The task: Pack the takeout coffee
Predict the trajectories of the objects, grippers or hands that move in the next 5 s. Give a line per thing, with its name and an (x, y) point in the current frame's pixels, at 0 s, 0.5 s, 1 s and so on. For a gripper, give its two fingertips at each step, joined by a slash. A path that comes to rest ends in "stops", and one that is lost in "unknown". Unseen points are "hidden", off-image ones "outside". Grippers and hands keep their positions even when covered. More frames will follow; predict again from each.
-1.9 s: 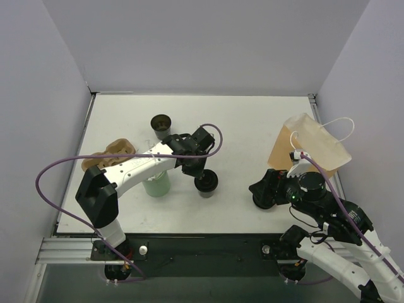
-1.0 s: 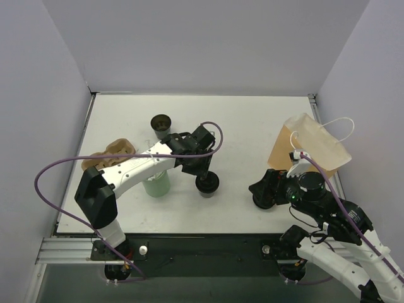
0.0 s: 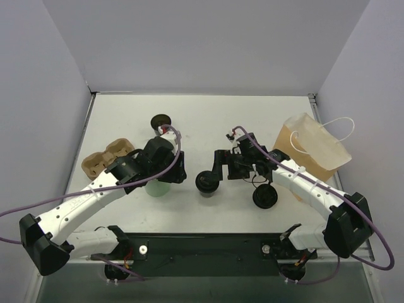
robot's left gripper: (174, 174)/(186, 176) (172, 178)/(184, 180) (175, 178)/(186, 180) (179, 176)/(191, 178) (182, 175)/(193, 176) (187, 176)/(200, 177) (191, 174)/(204, 174) (192, 175)/(205, 175) (199, 174)/(207, 174) (201, 173)/(207, 173) (195, 176)/(206, 176)
robot's right gripper: (210, 180)/(227, 179) (208, 181)/(221, 180) (208, 179)/(217, 178) (207, 178)/(220, 177) (207, 176)/(219, 175) (209, 177)/(216, 177) (209, 176)/(219, 177) (216, 173)/(227, 173) (218, 170)/(227, 171) (221, 174)/(228, 175) (224, 173)/(230, 175)

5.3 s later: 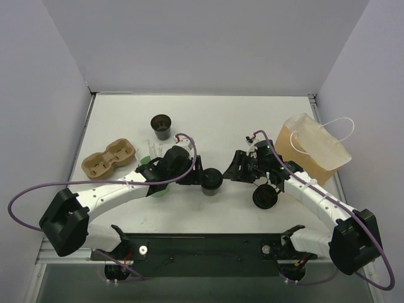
robot's left gripper: (192, 178)/(206, 178) (193, 179)/(207, 180) (197, 176)/(210, 178) (200, 172)/(213, 172) (201, 171)/(213, 172) (199, 173)/(211, 173) (199, 173)/(210, 173) (203, 172)/(211, 172) stops
robot's right gripper: (223, 177)/(230, 179) (222, 178)/(228, 180) (221, 177)/(228, 178) (222, 177)/(228, 178) (220, 176)/(228, 178) (219, 174)/(226, 175) (218, 173)/(224, 174) stops

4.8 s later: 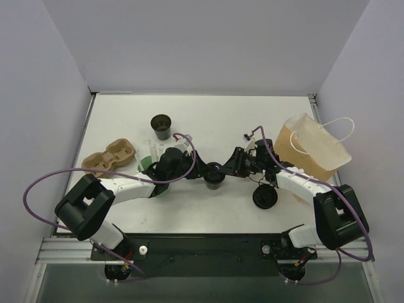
dark coffee cup with black lid: (214, 176) (218, 173) (220, 172) (221, 171) stops
robot's left gripper: (205, 171)/(211, 171) (209, 168)/(216, 168) (211, 166)/(218, 167) stops
robot's right gripper: (219, 172)/(222, 173) (223, 171)/(229, 174) (231, 162)/(236, 164) (231, 162)/(235, 163) (231, 163)/(233, 164) (231, 164)/(232, 165) (234, 166)/(237, 166) (237, 167)/(239, 167) (236, 171)/(238, 172) (234, 171)/(236, 171) (233, 169)/(233, 170)

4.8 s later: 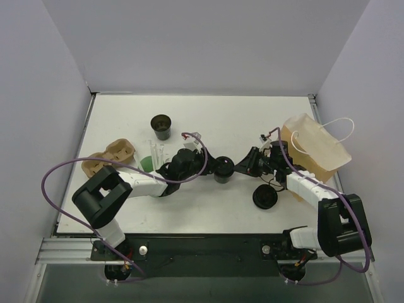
dark coffee cup with black lid: (223, 170) (222, 169) (224, 169) (223, 169) (221, 171) (221, 172) (217, 178) (215, 182) stops
robot's left gripper: (213, 168)/(220, 167) (212, 168)/(218, 167) (213, 168)/(220, 167) (213, 168)/(220, 167) (210, 168)/(219, 168) (200, 170)/(211, 171) (193, 168)/(202, 169) (197, 175)/(204, 176) (197, 178)/(204, 179) (199, 174)/(205, 175) (201, 175)/(207, 176)
robot's right gripper: (233, 170)/(234, 171) (232, 168)/(235, 169) (230, 157)/(239, 160) (224, 166)/(231, 169) (224, 169)/(229, 170) (223, 170)/(228, 171) (218, 179)/(222, 178) stops

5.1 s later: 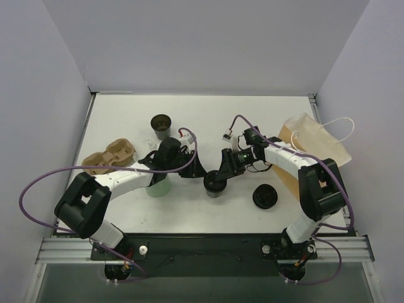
dark coffee cup with black lid: (215, 184) (214, 183) (212, 181) (212, 177) (213, 174) (213, 173) (213, 173) (213, 171) (215, 167) stops
robot's left gripper: (201, 175)/(207, 175) (202, 175)/(208, 175) (193, 169)/(202, 169) (193, 179)/(200, 179) (197, 176)/(203, 175) (198, 171)/(204, 170) (199, 170)/(205, 169) (200, 170)/(204, 169) (202, 167)/(206, 166) (200, 166)/(204, 165) (183, 167)/(194, 165)
robot's right gripper: (216, 181)/(220, 180) (216, 181)/(220, 181) (215, 178)/(220, 179) (215, 173)/(220, 174) (216, 171)/(221, 172) (217, 170)/(222, 171) (217, 169)/(222, 171) (217, 168)/(221, 170) (219, 166)/(223, 167) (218, 164)/(222, 166) (217, 163)/(221, 164)

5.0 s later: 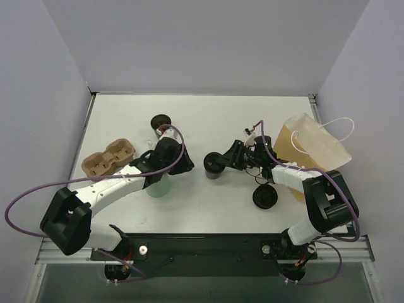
robot's left gripper: (184, 167)/(194, 165) (198, 174)/(208, 173) (199, 169)/(210, 168) (198, 166)/(209, 166) (202, 166)/(209, 166) (205, 166)/(212, 166) (207, 164)/(214, 165) (207, 164)/(214, 164) (208, 164)/(214, 164) (209, 162)/(216, 163) (211, 161)/(217, 164)
robot's right gripper: (217, 163)/(221, 164) (214, 165)/(218, 166) (214, 166)/(218, 167) (214, 167)/(218, 169) (216, 168)/(220, 170) (224, 168)/(230, 172) (232, 165)/(234, 166) (230, 162)/(232, 163) (227, 161)/(230, 162) (229, 158)/(232, 160) (232, 154)/(235, 155)

